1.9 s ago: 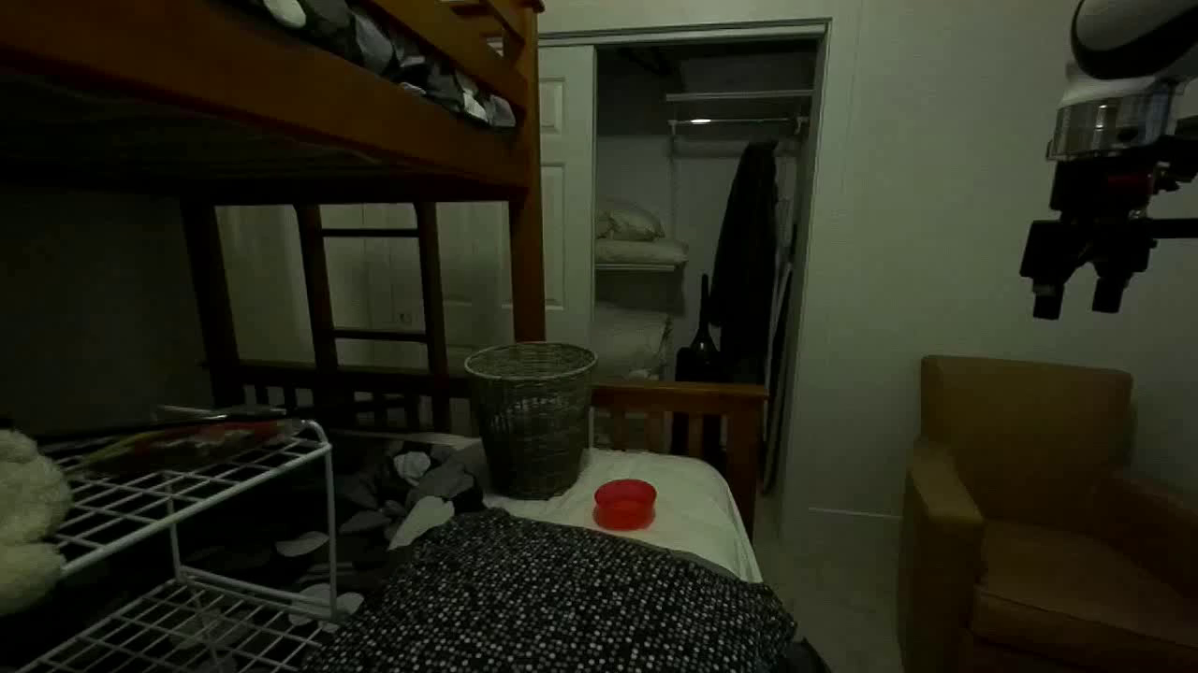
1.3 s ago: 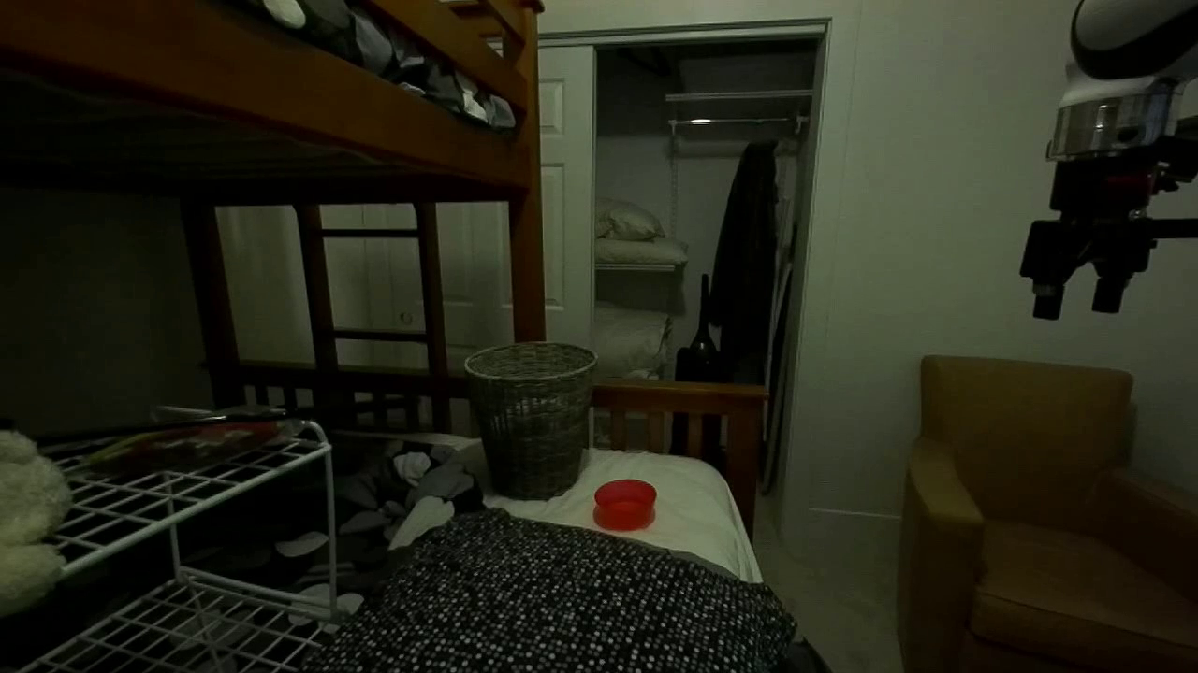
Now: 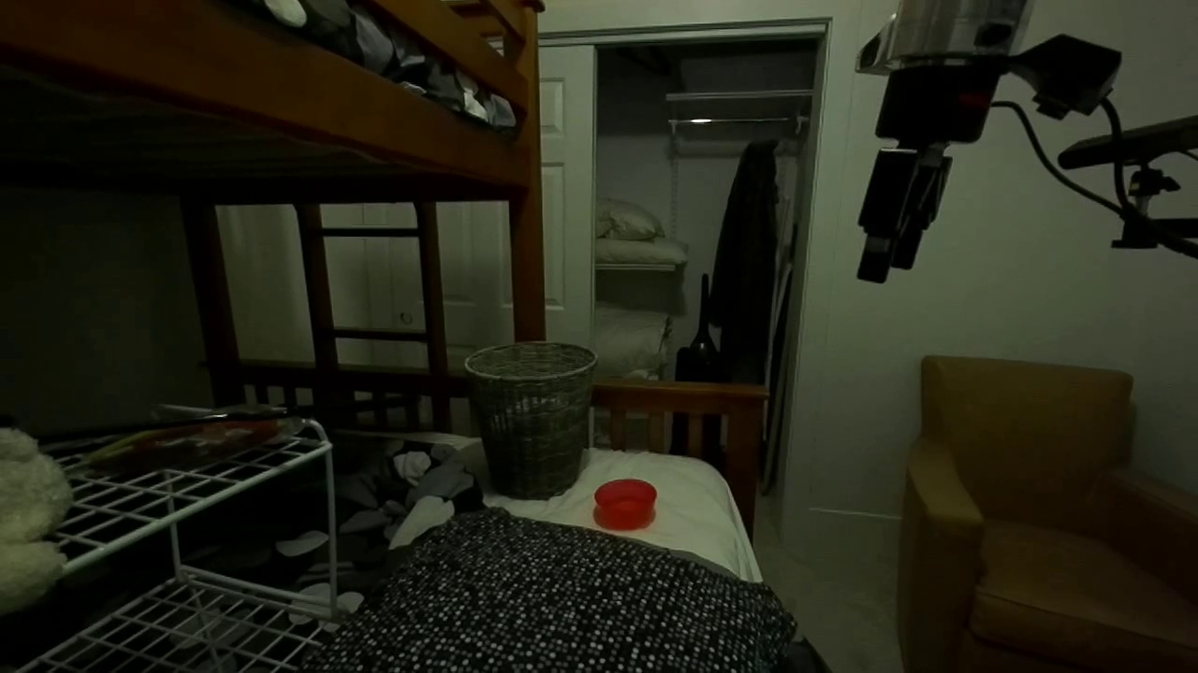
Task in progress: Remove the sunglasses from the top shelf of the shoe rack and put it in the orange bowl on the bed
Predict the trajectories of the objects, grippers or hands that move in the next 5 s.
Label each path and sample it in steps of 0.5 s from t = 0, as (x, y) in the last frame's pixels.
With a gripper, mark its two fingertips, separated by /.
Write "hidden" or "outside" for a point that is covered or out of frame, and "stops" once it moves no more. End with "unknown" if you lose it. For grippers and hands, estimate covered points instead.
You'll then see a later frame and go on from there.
sunglasses: (185, 443) (185, 443) (185, 443) (185, 443) (185, 443) (185, 443) (185, 443) (182, 443) (182, 414) (223, 375) (310, 333)
gripper: (895, 270)/(870, 284) (775, 264)/(748, 279) (621, 282)/(594, 290) (597, 283)/(568, 289) (423, 299)/(351, 298) (382, 342)/(289, 344) (313, 390)/(214, 396) (252, 410)/(209, 413) (230, 417)/(229, 417) (161, 311)/(160, 311) (220, 263)/(219, 263)

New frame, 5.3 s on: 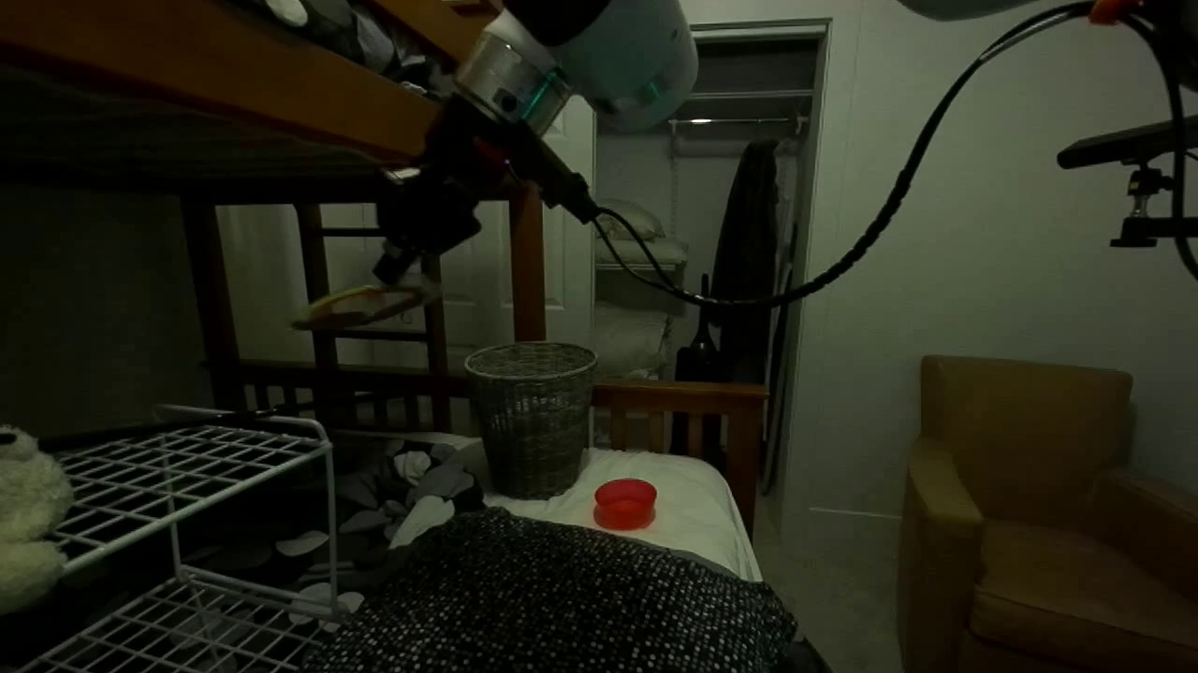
sunglasses: (369, 305) (508, 324) (563, 351) (625, 400) (629, 437) (623, 452) (617, 469) (618, 491) (622, 501) stops
gripper: (385, 281)/(384, 281) (542, 307)/(541, 307) (577, 323)/(577, 323) (650, 392)/(650, 392) (635, 423)/(635, 423) (627, 429)/(627, 429) (619, 456)/(619, 456) (618, 475)/(617, 475) (629, 490)/(628, 489) (629, 484)/(621, 482) (633, 462)/(599, 453)

